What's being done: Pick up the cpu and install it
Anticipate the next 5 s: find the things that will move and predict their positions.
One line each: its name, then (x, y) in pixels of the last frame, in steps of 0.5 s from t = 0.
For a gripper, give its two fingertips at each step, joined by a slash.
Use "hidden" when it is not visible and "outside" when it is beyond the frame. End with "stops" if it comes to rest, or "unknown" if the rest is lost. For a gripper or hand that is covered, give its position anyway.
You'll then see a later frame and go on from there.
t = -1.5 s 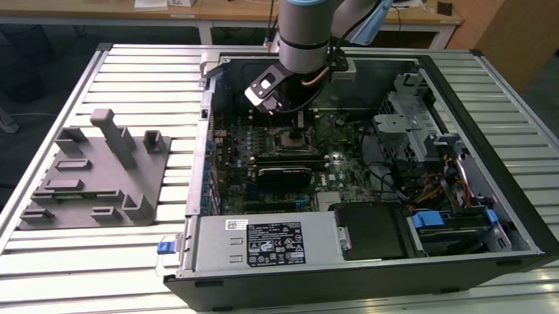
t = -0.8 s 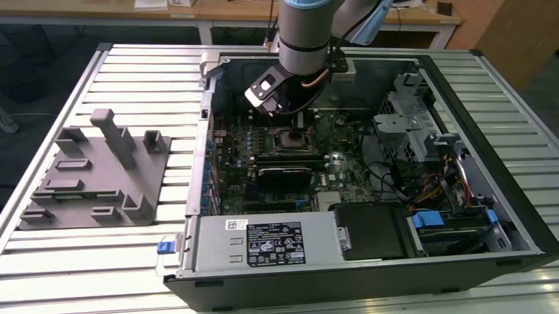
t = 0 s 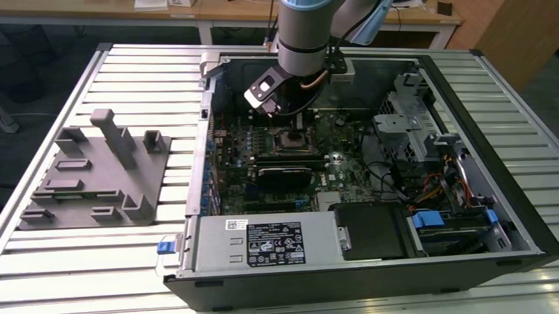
gripper: (294, 140)/(294, 140) (293, 141)/(293, 141) (293, 141)/(293, 141) (293, 142)/(293, 142) (293, 142)/(293, 142) (293, 142)/(293, 142) (293, 141)/(293, 141) (294, 137)/(294, 137) (294, 132)/(294, 132) (295, 127)/(295, 127) (295, 126)/(295, 126)

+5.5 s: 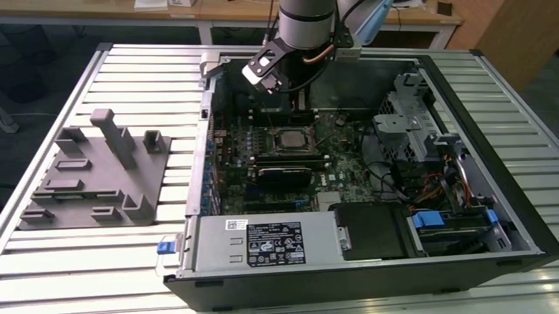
gripper: (295, 126)/(295, 126) (295, 126)/(295, 126) (295, 125)/(295, 124) (296, 122)/(296, 122) (296, 120)/(296, 120) (296, 119)/(296, 119) (296, 119)/(296, 119) (298, 119)/(298, 119) (300, 119)/(300, 119) (303, 119)/(303, 119) (305, 119)/(305, 119)

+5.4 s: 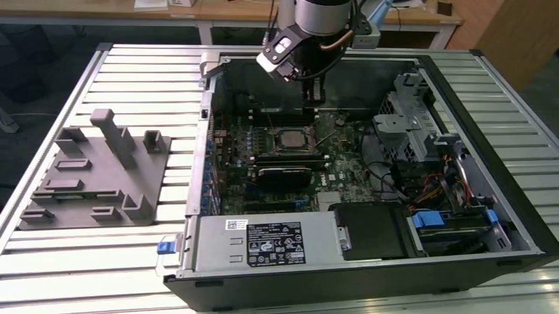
gripper: (307, 119)/(307, 119) (310, 119)/(310, 118) (313, 119)/(312, 118) (315, 119)/(315, 118) (317, 119)/(317, 118) (318, 119)/(318, 118) (320, 119)/(320, 118) (321, 118)/(321, 118) (322, 118)/(322, 118) stops

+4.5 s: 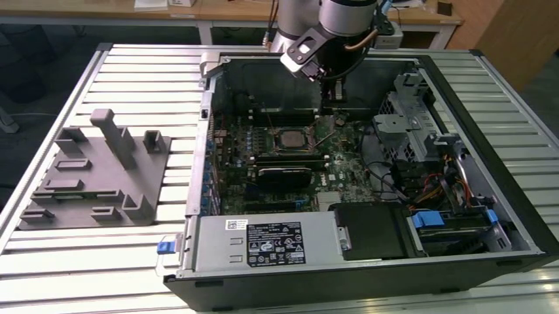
gripper: (324, 118)/(324, 118) (326, 118)/(326, 118) (328, 118)/(328, 118) (331, 118)/(331, 118) (334, 118)/(334, 118) (336, 118)/(336, 118) (339, 118)/(339, 118) stops

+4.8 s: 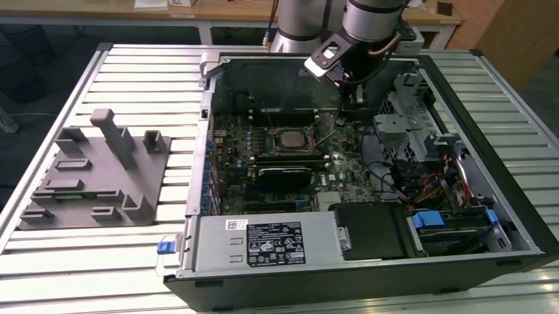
gripper: (340, 121)/(340, 121) (340, 122)/(340, 122) (340, 124)/(340, 124) (340, 126)/(340, 126) (339, 129)/(339, 129) (338, 131)/(338, 131) (338, 131)/(338, 131) (334, 131)/(334, 131) (329, 131)/(329, 131) (322, 131)/(322, 131) (315, 131)/(315, 131)

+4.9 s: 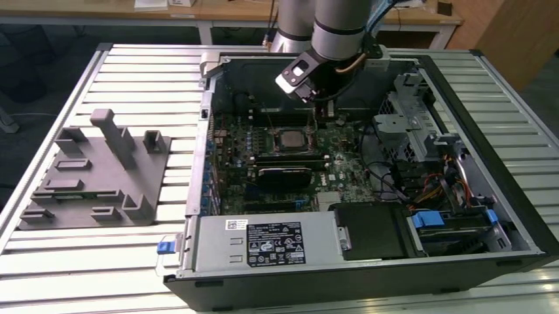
metal CPU socket retention plate: (314, 133) (309, 134) (304, 136) (299, 138) (293, 140) stops
gripper: (317, 131)/(317, 131) (311, 131)/(311, 131) (308, 131)/(308, 131) (305, 132)/(305, 132) (302, 132)/(302, 132) (299, 133)/(299, 133) (297, 134)/(297, 134) stops

